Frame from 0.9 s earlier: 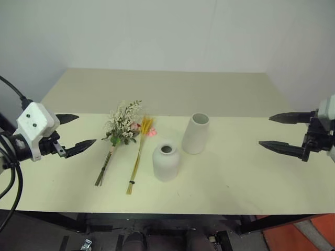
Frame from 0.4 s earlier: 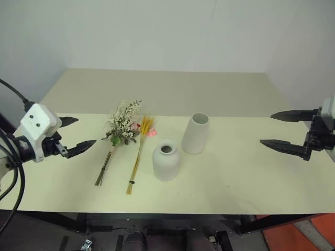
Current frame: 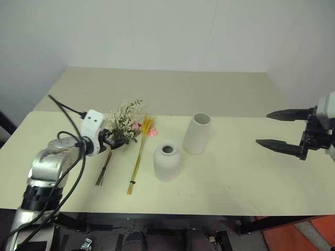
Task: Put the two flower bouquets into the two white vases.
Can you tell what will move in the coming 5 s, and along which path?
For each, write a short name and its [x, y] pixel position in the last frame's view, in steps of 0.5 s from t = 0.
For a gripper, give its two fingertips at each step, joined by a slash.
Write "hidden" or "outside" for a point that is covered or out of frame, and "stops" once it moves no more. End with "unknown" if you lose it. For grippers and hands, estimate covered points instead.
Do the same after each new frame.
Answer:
pink rose and white flower bouquet: [119, 136] [119, 136] [124, 132] [127, 53] [167, 37] [195, 42] [212, 52] [210, 62] [188, 72] [191, 78] [195, 85]
yellow wheat bouquet: [141, 149] [141, 149] [148, 150] [152, 150] [155, 150] [156, 150] hidden hidden [150, 151] stops
left gripper: [112, 131]/[126, 140] [106, 145]/[125, 151] [114, 143]/[122, 146] [131, 74]/[136, 74] [179, 55]/[182, 55] [205, 58]/[208, 58] [218, 69]/[224, 72] [213, 85]/[230, 96] [186, 92]/[208, 108] [162, 97]/[181, 112] [138, 102]/[155, 115]
right gripper: [266, 116]/[255, 141] [263, 124]/[253, 149] [265, 121]/[253, 146] [272, 117]/[259, 142] [277, 123]/[260, 149] [280, 126]/[261, 151] [281, 128]/[262, 152] [281, 127]/[262, 150] [276, 124]/[259, 148] stops

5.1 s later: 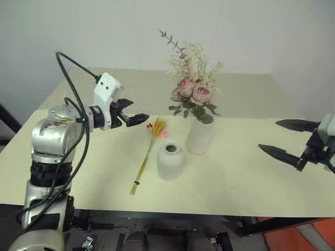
yellow wheat bouquet: [149, 151] [148, 151] [147, 151] [134, 125] [113, 84] [136, 34] [178, 59] [183, 81] [185, 106] [183, 111] [182, 111]
left gripper: [133, 102]/[150, 116] [135, 124]/[151, 134] [138, 146]/[152, 154] [130, 131]/[136, 134] [109, 95]/[114, 97] [142, 44]/[145, 45] [178, 81]/[182, 84] [179, 98]/[182, 106] [179, 110]/[182, 124] [149, 111]/[156, 131] [114, 106]/[123, 127]
right gripper: [275, 122]/[258, 145] [276, 120]/[259, 144] [276, 122]/[259, 146] [277, 122]/[260, 146] [278, 122]/[261, 145] [283, 135]/[273, 166] [291, 140]/[278, 170] [293, 137]/[279, 167] [293, 136]/[279, 166] [293, 135]/[279, 164] [297, 132]/[283, 160]

